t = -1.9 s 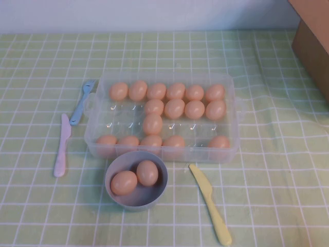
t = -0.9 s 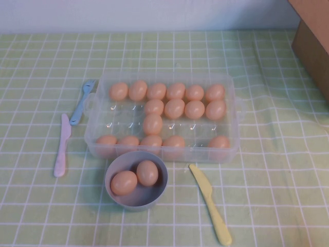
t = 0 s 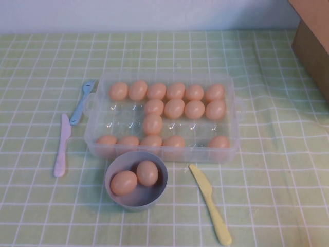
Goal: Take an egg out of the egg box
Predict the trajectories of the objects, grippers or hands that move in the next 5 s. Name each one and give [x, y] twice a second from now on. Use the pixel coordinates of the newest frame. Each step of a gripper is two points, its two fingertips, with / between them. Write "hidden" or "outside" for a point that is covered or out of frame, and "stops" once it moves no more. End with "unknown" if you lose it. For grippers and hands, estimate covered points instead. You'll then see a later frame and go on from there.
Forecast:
robot's left gripper: outside outside [40, 138]/[40, 138] [99, 106]/[99, 106] [127, 88]/[127, 88] [128, 89]/[131, 92] [127, 83]/[141, 93] [130, 84]/[144, 93] [130, 80]/[144, 89] [128, 80]/[143, 88] [131, 84]/[145, 92]

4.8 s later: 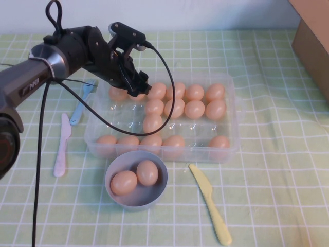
brown egg: [138, 90] [138, 90] [138, 91] [138, 91] [138, 91] [137, 88] [130, 88] [132, 122] [134, 155] [136, 189] [139, 195]
robot's left gripper: [131, 81]/[145, 89] [131, 83]/[145, 91] [132, 85]/[146, 93] [132, 85]/[146, 93] [134, 86]/[145, 92] [133, 84]/[144, 90] [126, 80]/[138, 87] [116, 97]/[126, 110] [123, 168]/[131, 183] [136, 177]/[144, 191] [137, 183]/[144, 197]

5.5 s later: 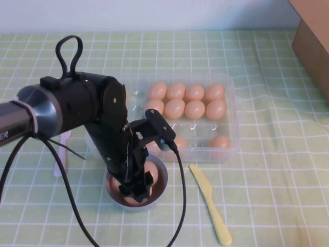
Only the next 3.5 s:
robot's left gripper: [135, 182]/[143, 197] [133, 151]/[143, 169] [103, 137]/[103, 137] [86, 138]/[86, 138] [82, 127]/[82, 127] outside outside outside

